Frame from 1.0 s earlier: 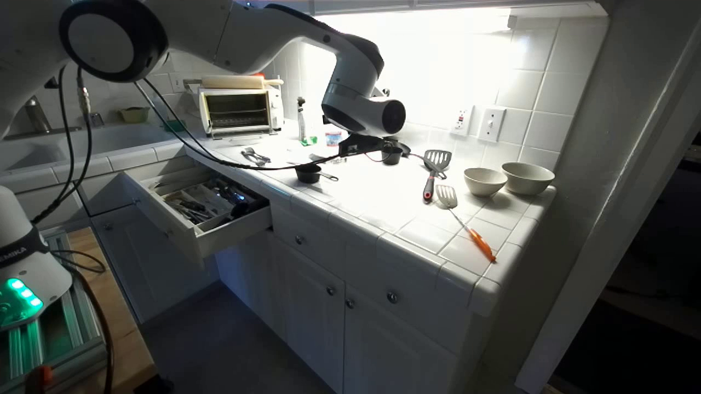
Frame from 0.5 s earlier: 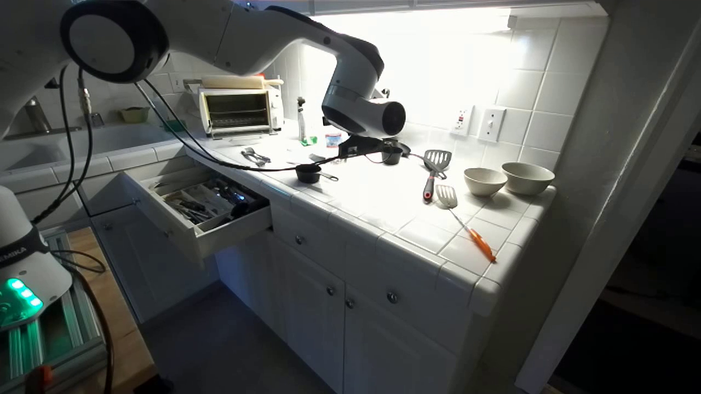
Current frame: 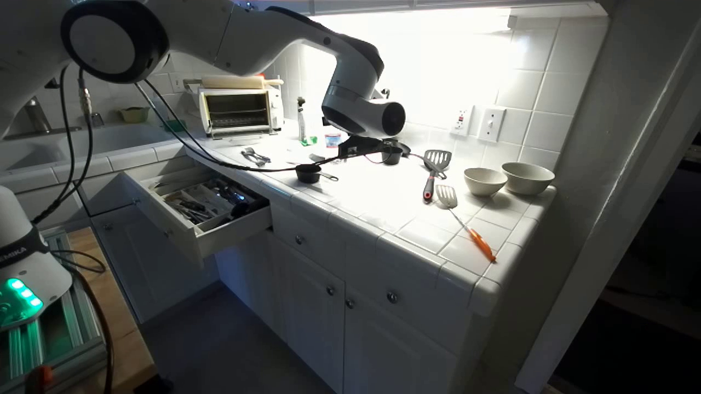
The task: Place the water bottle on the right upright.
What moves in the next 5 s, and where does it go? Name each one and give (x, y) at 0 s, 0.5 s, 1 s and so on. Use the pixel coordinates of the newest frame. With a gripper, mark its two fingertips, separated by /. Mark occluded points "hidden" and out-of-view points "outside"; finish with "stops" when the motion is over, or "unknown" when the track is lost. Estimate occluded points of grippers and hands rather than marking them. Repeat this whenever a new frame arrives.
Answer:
gripper: (335, 122)/(327, 122) (335, 122)/(327, 123) (335, 122)/(327, 123) (336, 122)/(328, 123) (341, 124)/(324, 125) (346, 125)/(321, 127) (346, 126)/(321, 128) (346, 127)/(321, 129) (346, 127)/(322, 131) (344, 130)/(320, 135) (346, 120)/(322, 128)

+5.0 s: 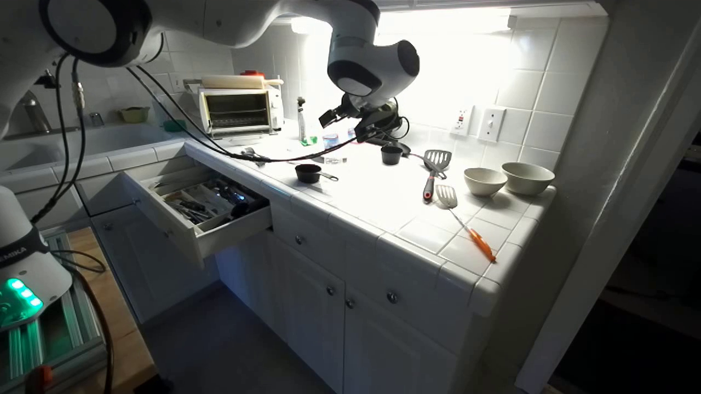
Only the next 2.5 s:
gripper: (346, 120)/(322, 128) (348, 102)/(324, 111) (355, 96)/(329, 103) (350, 96)/(323, 99) (356, 96)/(328, 99) (349, 100)/(321, 101)

